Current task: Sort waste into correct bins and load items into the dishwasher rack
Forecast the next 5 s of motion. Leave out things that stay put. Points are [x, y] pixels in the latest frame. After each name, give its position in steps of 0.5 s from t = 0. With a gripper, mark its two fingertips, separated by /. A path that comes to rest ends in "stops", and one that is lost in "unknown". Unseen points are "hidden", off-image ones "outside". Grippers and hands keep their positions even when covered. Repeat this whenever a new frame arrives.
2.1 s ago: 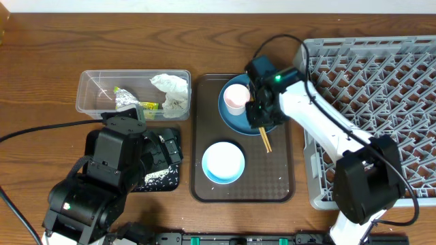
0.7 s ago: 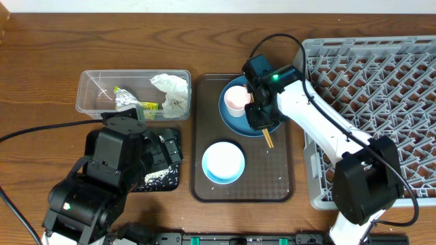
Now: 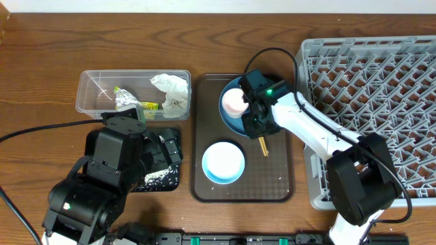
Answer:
wooden chopstick: [258, 123] [258, 123] [257, 123] [256, 123] [256, 123] [257, 123] [258, 122] [259, 120] [260, 118] [282, 93] [314, 95]
robot's right gripper: [252, 133]/[262, 130] [251, 123]/[259, 121] [252, 130]/[258, 129] [250, 128]/[256, 127] [249, 129]/[255, 127] [245, 133]/[251, 131] [248, 134]/[254, 132] [252, 133]/[252, 133] [261, 127]/[261, 127] [280, 100]/[280, 100] [323, 101]/[323, 101]

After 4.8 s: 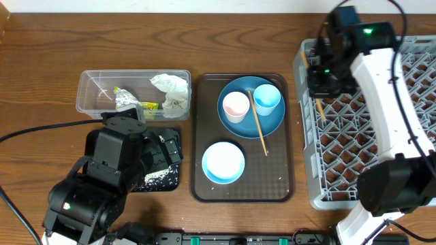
wooden chopstick: [313, 86] [315, 109] hidden hidden hidden hidden hidden hidden hidden hidden hidden
wooden chopstick: [258, 123] [258, 123] [258, 123] [258, 123] [258, 123] [258, 123] [260, 125] [263, 121] [284, 105] [319, 95] [321, 106]
robot's right gripper: [317, 96]/[317, 96] [319, 113]/[320, 113] [314, 115]/[332, 116] [266, 114]/[281, 112] [251, 128]/[263, 125] [255, 133]/[264, 131] [259, 133]/[260, 132] [265, 129]/[265, 129] [283, 109]/[283, 109] [324, 103]/[324, 103] [318, 118]/[328, 118]

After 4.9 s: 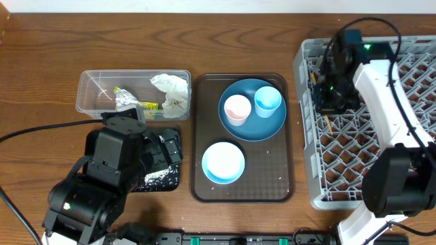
wooden chopstick: [322, 101] [320, 126] stops
light blue bowl: [223, 163] [223, 163] [223, 163] [223, 163] [223, 163] [223, 163] [218, 165] [265, 120] [312, 75] [355, 45] [398, 18]
robot's left gripper: [145, 142]/[181, 134] [145, 142]/[181, 134] [145, 142]/[181, 134] [146, 139]/[182, 130] [148, 141]/[184, 130] [133, 139]/[171, 127] [129, 139]/[167, 126] stops
robot's right gripper: [323, 114]/[323, 114] [318, 112]/[338, 112] [274, 102]/[287, 98] [268, 108]/[283, 102] [258, 127]/[272, 123] [236, 162]/[249, 156] [236, 167]/[239, 166] [237, 160]/[237, 160] [328, 82]/[328, 82] [424, 39]/[424, 39] [407, 28]/[407, 28]

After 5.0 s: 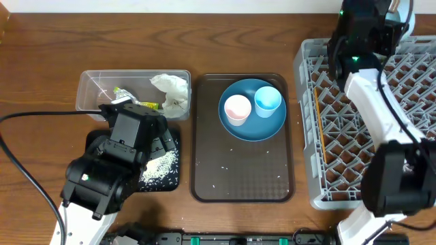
light blue bowl: [398, 18] [388, 41] [374, 52] [360, 55] [352, 61] [352, 61] [352, 61] [352, 61] [352, 61] hidden hidden
robot's left gripper: [128, 139]/[166, 126] [128, 139]/[166, 126] [128, 139]/[166, 126] [128, 139]/[166, 126] [128, 139]/[166, 126] [128, 139]/[166, 126] [128, 139]/[166, 126] [129, 138]/[166, 126] [153, 127]/[185, 108] [210, 116]/[223, 107] [227, 121]/[237, 116]
robot's right gripper: [407, 28]/[407, 28] [395, 46]/[395, 46] [389, 57]/[389, 57] [357, 61]/[361, 59] [332, 68]/[347, 61] [292, 68]/[311, 60] [267, 98]/[283, 93] [242, 111]/[257, 104] [268, 108]/[284, 104] [297, 105]/[314, 104] [300, 105]/[317, 105]

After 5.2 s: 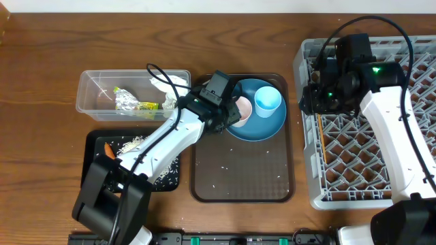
pink cup: [239, 111] [240, 109] [229, 84] [246, 93] [264, 102] [262, 97] [271, 95] [309, 95] [347, 95] [348, 104] [346, 109]
robot's left gripper: [229, 117]/[237, 113] [232, 111]/[233, 111] [217, 90]/[218, 89] [231, 96]/[232, 96] [243, 105]/[243, 104] [241, 102]/[241, 102] [228, 93]/[233, 89] [204, 110]/[212, 106] [201, 116]/[210, 113] stops
robot's right gripper: [300, 106]/[317, 105] [297, 106]/[321, 105] [286, 110]/[315, 105] [293, 109]/[297, 95] [277, 116]/[273, 93] [273, 111]/[270, 97] [283, 107]/[283, 94] [338, 78]/[357, 79] [350, 95]/[372, 98] [342, 104]/[361, 107] [332, 103]/[365, 109]

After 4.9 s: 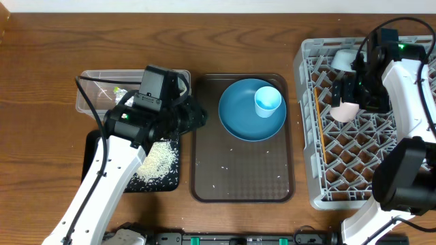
light blue cup: [268, 101] [268, 101] [268, 101] [268, 104] [259, 87] [251, 69] [255, 74] [257, 77] [257, 78] [282, 87] [314, 98]
robot's left gripper: [199, 116]/[210, 112] [222, 109]/[237, 107] [252, 106]/[270, 106] [257, 106]/[266, 105] [261, 100]/[261, 100] [239, 67]/[240, 66] [246, 81]/[247, 81] [247, 83]/[247, 82] [247, 85]/[248, 83] [222, 80]/[226, 74] [188, 111]/[196, 105]
robot's right gripper: [332, 105]/[366, 110] [332, 86]/[365, 90] [332, 88]/[365, 93] [332, 90]/[364, 94] [330, 91]/[361, 95] [307, 88]/[322, 82] [284, 89]/[286, 71] [261, 98]/[258, 73] [260, 92]/[259, 77] [274, 89]/[279, 80] [325, 93]/[344, 94]

